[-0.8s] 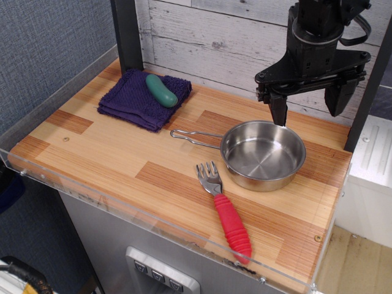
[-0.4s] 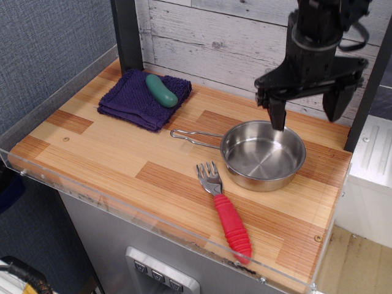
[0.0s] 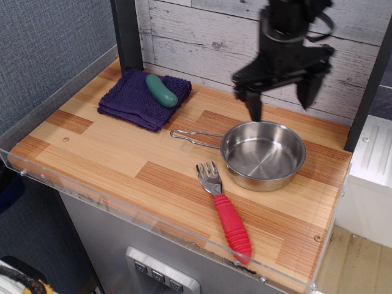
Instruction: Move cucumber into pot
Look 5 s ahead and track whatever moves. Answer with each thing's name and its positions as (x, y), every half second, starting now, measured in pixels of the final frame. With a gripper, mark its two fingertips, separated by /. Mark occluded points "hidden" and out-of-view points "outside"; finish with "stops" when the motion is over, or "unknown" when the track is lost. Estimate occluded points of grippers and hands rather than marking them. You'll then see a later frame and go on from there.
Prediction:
green toy cucumber: (160, 91) (160, 91) (160, 91) (160, 91) (160, 91) (160, 91) (158, 92) (159, 86) (174, 63) (217, 62) (268, 81)
black robot gripper: (256, 121)/(306, 108) (212, 111)/(255, 93) (170, 100)/(208, 80) (153, 105)/(189, 85) (157, 108)/(191, 89) (155, 119)/(189, 102) (157, 120)/(181, 109) (162, 114)/(181, 104) (176, 92)/(196, 82) (217, 92)/(239, 83) (263, 112)/(289, 106)

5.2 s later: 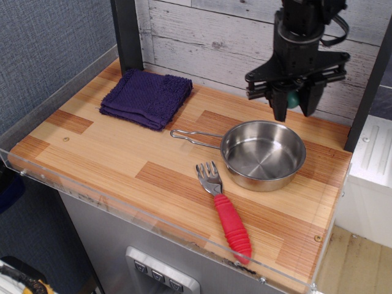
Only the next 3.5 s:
green toy cucumber: (287, 89) (272, 122) (268, 138) (264, 158) (268, 160) stops
steel pot with wire handle: (261, 155) (261, 155) (261, 155) (262, 156) (266, 159) stops
black robot gripper: (281, 121)/(307, 116) (268, 153)/(294, 148) (264, 168)/(290, 164) (254, 178)/(288, 174) (255, 175)/(298, 168) (268, 148)/(318, 140) (273, 129)/(326, 118) (273, 129)/(326, 118)

